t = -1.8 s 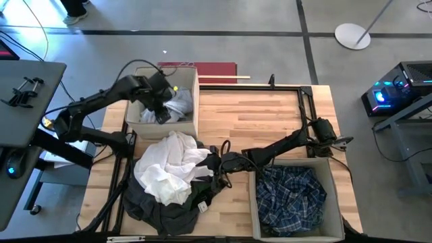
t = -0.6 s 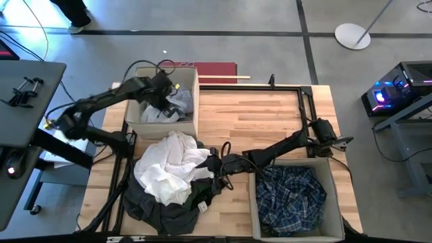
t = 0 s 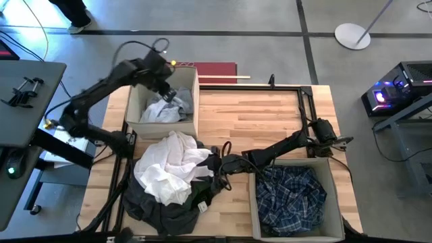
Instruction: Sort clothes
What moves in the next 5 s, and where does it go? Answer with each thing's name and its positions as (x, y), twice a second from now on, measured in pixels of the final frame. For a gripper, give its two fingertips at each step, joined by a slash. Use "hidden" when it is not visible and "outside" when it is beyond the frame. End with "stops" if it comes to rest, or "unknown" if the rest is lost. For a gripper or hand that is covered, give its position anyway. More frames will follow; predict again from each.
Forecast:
white shirt: (171, 167) (171, 167) (171, 167) (171, 167) (171, 167) (172, 167) (174, 161) (175, 144) (151, 97) (146, 67) (160, 99)
robot's left gripper: (169, 90)/(170, 91) (159, 117)/(159, 117) (169, 158)/(169, 158) (163, 165)/(165, 168) (163, 147)/(169, 161) (169, 159)/(175, 170) (178, 163)/(178, 164) (171, 124)/(171, 124) (139, 71)/(139, 71) (129, 44)/(129, 44) (155, 85)/(155, 86)
robot's right gripper: (197, 178)/(197, 167) (196, 177)/(196, 165) (196, 178)/(196, 166) (196, 180)/(196, 168) (196, 180)/(196, 168) (196, 180)/(196, 169) (197, 180)/(196, 169) (197, 183)/(197, 171) (203, 169)/(205, 157) (207, 169)/(209, 156) (208, 169)/(209, 157)

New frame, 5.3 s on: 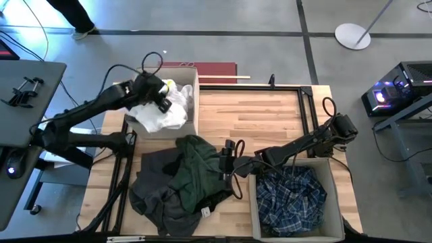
dark green garment: (198, 171) (198, 171) (198, 171) (198, 171) (198, 171) (198, 171) (199, 169) (199, 165) (220, 153) (251, 162) (284, 186)
robot's left gripper: (161, 90)/(165, 94) (164, 79)/(168, 83) (158, 85)/(160, 87) (171, 105)/(171, 105) (172, 97)/(172, 97) (165, 95)/(165, 95) (166, 115)/(166, 115) (169, 107)/(169, 107) (166, 105)/(166, 105) (169, 110)/(169, 110) (172, 108)/(175, 110)
robot's right gripper: (208, 169)/(209, 157) (208, 169)/(209, 157) (209, 171)/(210, 159) (208, 171)/(210, 159) (208, 169)/(210, 157) (202, 172)/(201, 161) (200, 173)/(198, 162) (195, 163)/(195, 162) (213, 139)/(213, 138) (284, 155)/(284, 154) (285, 193)/(285, 192)

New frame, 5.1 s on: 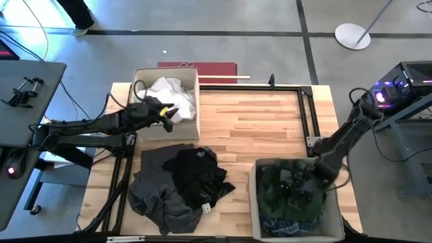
dark green garment: (290, 191) (289, 192) (285, 194) stops
black garment with tag: (198, 178) (198, 178) (198, 178) (198, 178) (198, 178) (198, 178) (202, 178) (209, 159) (210, 150) (209, 149) (207, 151)
robot's left gripper: (175, 105)/(178, 109) (179, 101)/(179, 113) (178, 106)/(179, 119) (190, 142)/(190, 154) (189, 165)/(187, 176) (196, 176)/(194, 187) (203, 175)/(203, 181) (208, 151)/(208, 151) (209, 139)/(209, 139) (212, 142)/(212, 142) (213, 144)/(213, 144)
robot's right gripper: (284, 194)/(284, 194) (278, 197)/(279, 192) (279, 194)/(279, 186) (272, 191)/(273, 184) (268, 196)/(269, 188) (266, 194)/(266, 184) (261, 198)/(261, 188) (246, 188)/(247, 179) (224, 176)/(223, 159) (221, 158)/(221, 141) (211, 153)/(211, 144)

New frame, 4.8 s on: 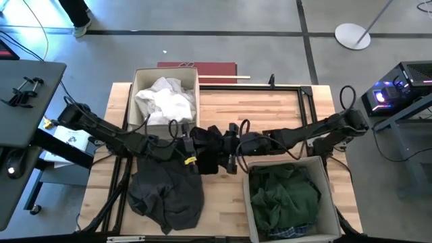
dark green garment: (284, 197) (284, 197) (284, 197) (284, 197) (283, 200) (284, 199) (285, 198) (285, 197) (280, 198) (275, 199) (272, 200)
black garment with tag: (207, 150) (206, 154) (227, 157) (273, 184) (279, 190) (283, 190) (284, 187) (283, 186) (279, 186) (275, 187) (271, 187)
blue plaid shirt: (283, 204) (283, 204) (283, 204) (283, 204) (283, 204) (283, 204) (285, 203) (285, 203) (281, 204) (277, 205) (273, 206)
gray fabric bin: (291, 201) (291, 201) (291, 201) (291, 201) (291, 201) (291, 201) (291, 200) (291, 200) (287, 200) (283, 201) (280, 201)
robot's left gripper: (213, 144)/(213, 145) (213, 143)/(214, 151) (194, 140)/(197, 154) (197, 147)/(199, 160) (197, 146)/(199, 160) (197, 145)/(199, 159) (197, 145)/(199, 159) (197, 145)/(199, 159) (197, 145)/(199, 159) (183, 154)/(183, 167) (171, 161)/(172, 172)
robot's right gripper: (212, 156)/(213, 141) (210, 148)/(211, 147) (237, 153)/(237, 152) (294, 180)/(294, 179) (284, 202)/(286, 199) (289, 196)/(294, 189) (270, 194)/(271, 187) (267, 193)/(269, 189) (274, 189)/(276, 183) (286, 195)/(289, 191) (267, 197)/(269, 188)

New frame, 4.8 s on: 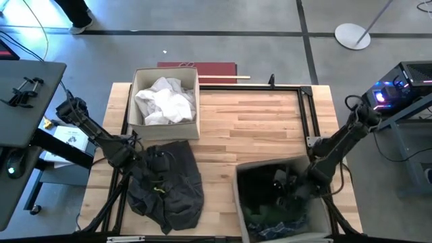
dark gray garment: (167, 187) (168, 188) (169, 189) (176, 183) (189, 167) (194, 154) (190, 151) (191, 153) (228, 161) (288, 172) (286, 188)
robot's left gripper: (169, 165)/(169, 177) (177, 167)/(177, 178) (180, 172)/(180, 179) (188, 171)/(188, 171) (189, 154)/(189, 154) (193, 139)/(193, 139) (195, 142)/(195, 142) (194, 147)/(193, 153) (175, 141)/(175, 155) (179, 144)/(180, 157) (179, 145)/(180, 158)
robot's right gripper: (272, 197)/(275, 191) (271, 201)/(269, 190) (268, 196)/(266, 184) (249, 190)/(247, 179) (222, 167)/(223, 151) (210, 162)/(209, 141) (198, 159)/(197, 142) (199, 149)/(199, 148) (236, 137)/(236, 137) (334, 131)/(333, 131) (283, 174)/(283, 174)

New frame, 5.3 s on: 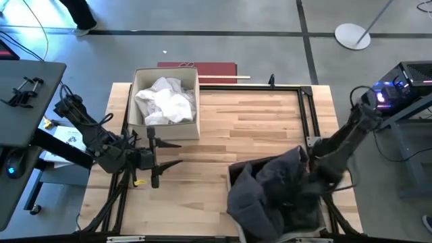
dark gray garment: (271, 196) (270, 201) (269, 194) (269, 191) (272, 192) (271, 192) (270, 195) (269, 198) (268, 201) (276, 200) (288, 199)
gray fabric bin: (274, 199) (274, 198) (273, 192) (273, 192) (274, 189) (274, 190) (272, 195) (271, 196) (272, 196) (280, 196) (290, 195)
robot's left gripper: (182, 147)/(183, 160) (187, 149)/(188, 162) (186, 149)/(188, 162) (194, 156)/(195, 168) (191, 149)/(194, 160) (188, 147)/(192, 158) (201, 159)/(201, 170) (204, 163)/(204, 174) (215, 171)/(214, 182) stops
robot's right gripper: (272, 204)/(272, 204) (260, 200)/(260, 198) (276, 190)/(277, 184) (250, 200)/(248, 193) (248, 188)/(248, 185) (267, 164)/(268, 160) (278, 184)/(278, 183) (277, 184)/(277, 184) (255, 200)/(255, 200) (256, 193)/(257, 191) (284, 196)/(285, 193)

